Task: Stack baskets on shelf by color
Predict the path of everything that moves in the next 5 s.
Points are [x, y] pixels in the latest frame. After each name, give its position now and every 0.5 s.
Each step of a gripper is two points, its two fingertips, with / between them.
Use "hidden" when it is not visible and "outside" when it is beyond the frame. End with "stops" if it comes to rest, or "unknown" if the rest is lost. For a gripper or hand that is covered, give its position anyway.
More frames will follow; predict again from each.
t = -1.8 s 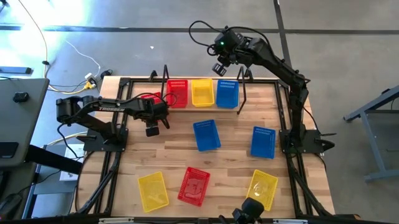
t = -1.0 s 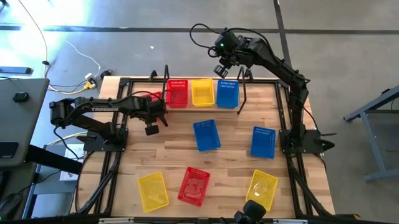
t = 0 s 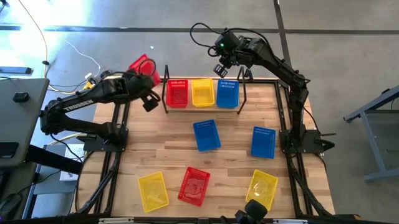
red plastic basket: [144, 71] [165, 66] [173, 80] [178, 89] [179, 90] [179, 90] [180, 91] [179, 93] stops
robot's left gripper: [150, 87]/[150, 87] [165, 83]/[165, 83] [177, 95]/[177, 95] [176, 100]/[176, 100] [175, 100]/[175, 100] [175, 100]/[175, 100] [176, 101]/[176, 101] [177, 102]/[177, 104] [179, 97]/[179, 103] [176, 96]/[177, 102] [168, 101]/[169, 106]
robot's right gripper: [224, 59]/[226, 57] [227, 55]/[230, 52] [227, 55]/[230, 53] [227, 55]/[230, 53] [227, 55]/[230, 53] [227, 55]/[230, 53] [227, 55]/[230, 53] [227, 55]/[230, 53] [225, 66]/[228, 63] [220, 92]/[222, 89] [220, 127]/[222, 124]

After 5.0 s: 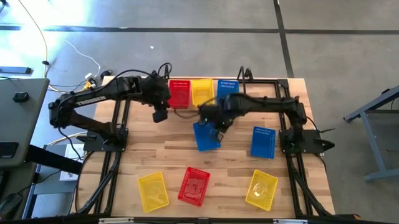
yellow plastic basket: [262, 190] [262, 190] [262, 190] [262, 190] [262, 190] [262, 190] [258, 190] [238, 184] [216, 171] [210, 137] [204, 104]
robot's right gripper: [220, 127]/[222, 124] [237, 155]/[239, 152] [253, 183]/[254, 179] [259, 202]/[260, 196] [257, 209]/[258, 203] [258, 210]/[260, 204] [255, 208]/[255, 207] [238, 204]/[238, 204] [215, 181]/[215, 181] [202, 146]/[202, 146] [202, 112]/[202, 112]

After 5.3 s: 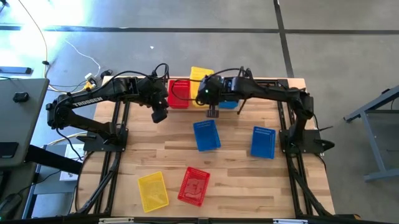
yellow plastic basket: [201, 84] [202, 87] [204, 89] stops
robot's left gripper: [165, 101]/[167, 106] [165, 100]/[167, 105] [165, 100]/[167, 105] [165, 100]/[167, 105] [165, 100]/[167, 105] [165, 100]/[167, 106] [169, 109]/[169, 115] [178, 120]/[177, 126] [188, 125]/[185, 131] [194, 131]/[191, 136] [197, 132]/[194, 137]
robot's right gripper: [205, 98]/[205, 98] [206, 99]/[206, 99] [207, 99]/[207, 99] [207, 100]/[207, 100] [208, 99]/[208, 98] [208, 100]/[209, 96] [214, 101]/[216, 97] [215, 104]/[219, 100] [216, 103]/[220, 101] [218, 97]/[222, 95] [218, 99]/[222, 97]

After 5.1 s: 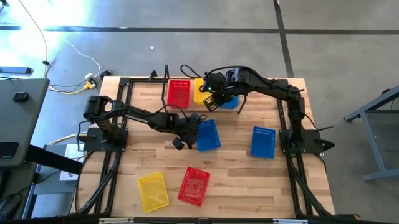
blue plastic basket: [206, 135] [203, 133] [199, 131] [193, 130] [190, 129] [189, 127] [191, 126] [192, 126] [196, 125] [207, 118] [218, 111]
robot's left gripper: [198, 132]/[195, 136] [195, 136]/[195, 137] [190, 138]/[190, 138] [184, 137]/[184, 137] [179, 134]/[179, 134] [182, 136]/[182, 136] [182, 134]/[182, 134] [182, 132]/[182, 132] [184, 124]/[182, 129] [183, 113]/[181, 120] [182, 108]/[181, 114]
robot's right gripper: [218, 99]/[222, 97] [217, 103]/[221, 100] [216, 106]/[220, 104] [214, 121]/[216, 117] [204, 133]/[203, 128] [202, 138]/[200, 133] [205, 137]/[203, 132] [206, 134]/[205, 134] [205, 134]/[205, 134] [210, 130]/[210, 130] [221, 123]/[221, 123]

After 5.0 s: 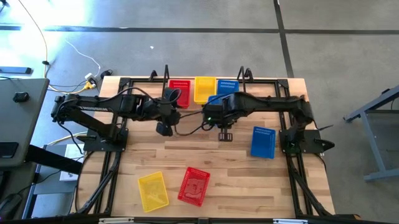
blue plastic basket: [218, 111] [224, 94] [228, 90] stops
robot's left gripper: [182, 108]/[181, 114] [181, 100]/[180, 106] [181, 95]/[181, 102] [180, 94]/[181, 101] [180, 94]/[181, 100] [180, 93]/[181, 100] [180, 93]/[181, 100] [183, 105]/[185, 111] [183, 129]/[184, 135] [183, 158]/[182, 165] [184, 179]/[181, 186]
robot's right gripper: [221, 123]/[221, 123] [227, 107]/[227, 107] [229, 103]/[229, 103] [230, 101]/[230, 101] [230, 103]/[230, 103] [230, 103]/[230, 103] [230, 102]/[231, 97] [231, 99]/[233, 94] [226, 101]/[228, 97] [223, 110]/[226, 106] [223, 111]/[226, 107]

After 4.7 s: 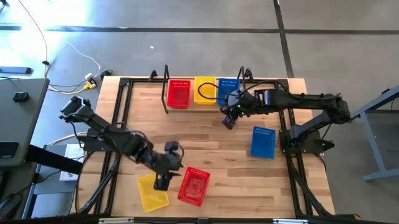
red plastic basket: [194, 186] [194, 186] [194, 186] [194, 186] [194, 186] [194, 186] [196, 179] [194, 158] [188, 130] [182, 107] [178, 96]
robot's left gripper: [183, 168]/[181, 175] [184, 184]/[181, 191] [187, 194]/[184, 201] [186, 199]/[183, 206] [186, 198]/[183, 205] [186, 198]/[184, 202] [187, 196]/[187, 196] [187, 172]/[187, 172] [180, 143]/[180, 143] [174, 119]/[174, 119] [173, 104]/[173, 104]
robot's right gripper: [223, 112]/[226, 108] [224, 109]/[227, 105] [224, 108]/[227, 104] [224, 108]/[228, 104] [224, 108]/[228, 104] [224, 108]/[228, 104] [224, 108]/[228, 104] [226, 109]/[230, 105] [228, 109]/[231, 105] [229, 104]/[233, 100] [230, 102]/[234, 98]

